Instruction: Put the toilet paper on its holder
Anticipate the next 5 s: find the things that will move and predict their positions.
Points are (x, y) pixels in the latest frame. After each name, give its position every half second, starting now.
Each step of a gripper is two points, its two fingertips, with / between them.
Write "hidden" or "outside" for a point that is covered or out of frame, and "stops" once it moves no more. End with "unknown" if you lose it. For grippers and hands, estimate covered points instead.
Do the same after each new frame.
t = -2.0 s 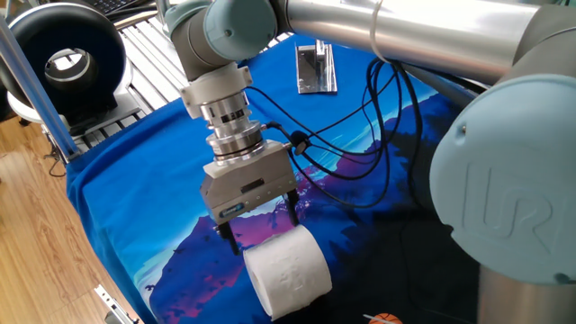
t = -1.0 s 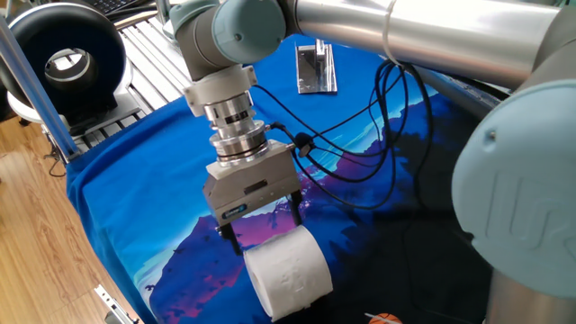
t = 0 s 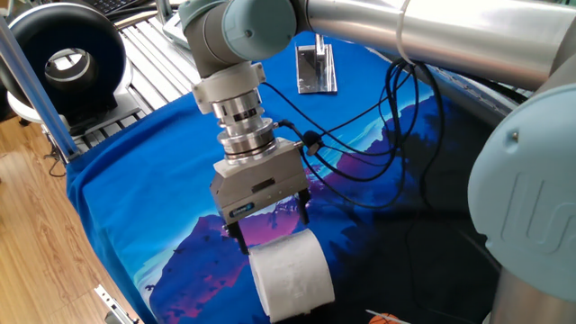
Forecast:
gripper: (251, 253)/(309, 225) (248, 258)/(306, 233) (254, 252)/(302, 231) (251, 247)/(295, 222) (239, 239)/(281, 211) (253, 231)/(291, 200) (257, 236)/(296, 204) (253, 243)/(292, 212) (251, 249)/(291, 218) (251, 255)/(290, 223) (246, 261)/(286, 229)

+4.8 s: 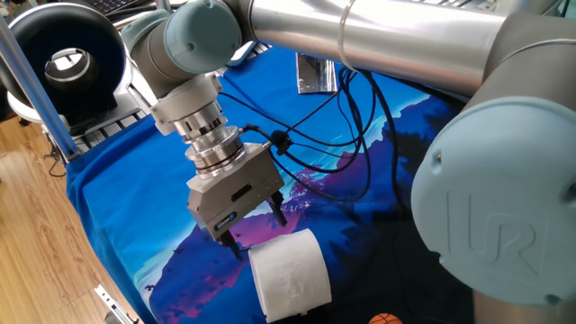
gripper: (248, 259)/(288, 227) (246, 262)/(286, 230) (243, 250)/(281, 219) (253, 247)/(288, 215) (260, 255)/(294, 224) (257, 262)/(292, 231) (252, 264)/(288, 234) (232, 251)/(272, 226) (232, 252)/(284, 220) (246, 248)/(290, 221) (246, 249)/(291, 226)

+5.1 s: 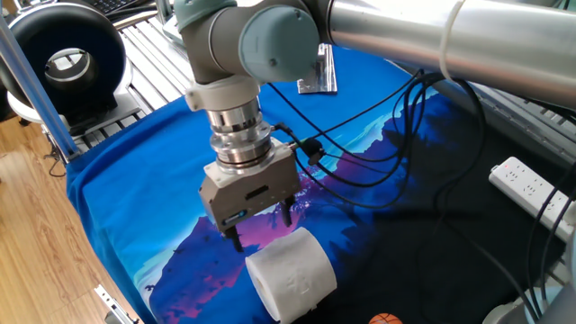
gripper: (244, 249)/(290, 226) (230, 248)/(288, 221) (247, 245)/(292, 222) (252, 246)/(297, 224) (245, 238)/(287, 214) (235, 226)/(274, 200) (231, 226)/(279, 194) (237, 242)/(290, 211) (244, 256)/(299, 226) (249, 260)/(303, 229) (252, 263)/(306, 233)

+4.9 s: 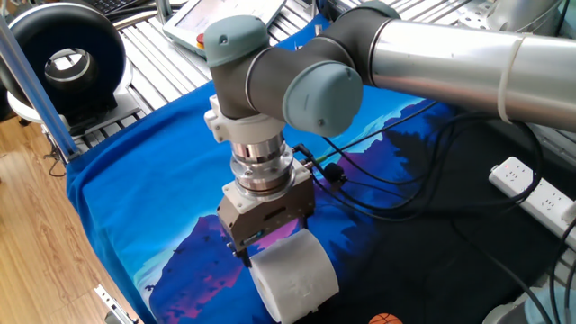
white toilet paper roll: (293, 276) (295, 279) (297, 280) (297, 282) (298, 282) (297, 281) (296, 281) (297, 283) (297, 279) (293, 270) (290, 264)
gripper: (252, 263)/(306, 233) (255, 267)/(306, 239) (263, 268)/(308, 243) (259, 275)/(316, 245) (265, 277)/(318, 248) (267, 277)/(312, 253) (266, 279)/(312, 255) (270, 280)/(312, 259) (284, 270)/(300, 262) (290, 257)/(294, 254) (285, 245)/(289, 242)

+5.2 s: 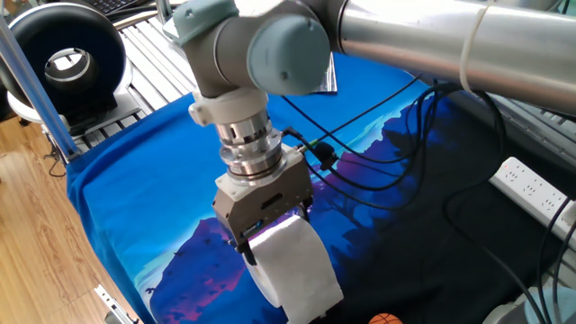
white toilet paper roll: (289, 262) (288, 262) (284, 258) (275, 256) (272, 257) (277, 260) (275, 257) (276, 257) (274, 248) (278, 235) (284, 219)
gripper: (279, 246)/(290, 239) (264, 259)/(291, 241) (256, 256)/(294, 233) (242, 253)/(286, 230) (240, 255)/(283, 232) (250, 261)/(294, 235) (242, 262)/(292, 234) (252, 258)/(285, 239) (269, 243)/(272, 241) (274, 233)/(277, 231) (273, 216)/(275, 213)

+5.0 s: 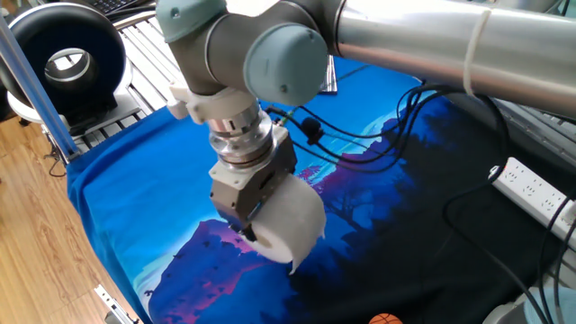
white toilet paper roll: (284, 219) (286, 202) (295, 192) (288, 203) (287, 208) (290, 204) (303, 167) (307, 157) (303, 161) (304, 153) (309, 133)
gripper: (273, 216)/(275, 214) (279, 200)/(280, 197) (288, 192)/(289, 189) (284, 200)/(285, 196) (277, 215)/(278, 212) (278, 209)/(279, 206) (291, 174)/(291, 172) (297, 159)/(298, 157) (291, 167)/(292, 165) (292, 163)/(293, 161) (304, 125)/(305, 123)

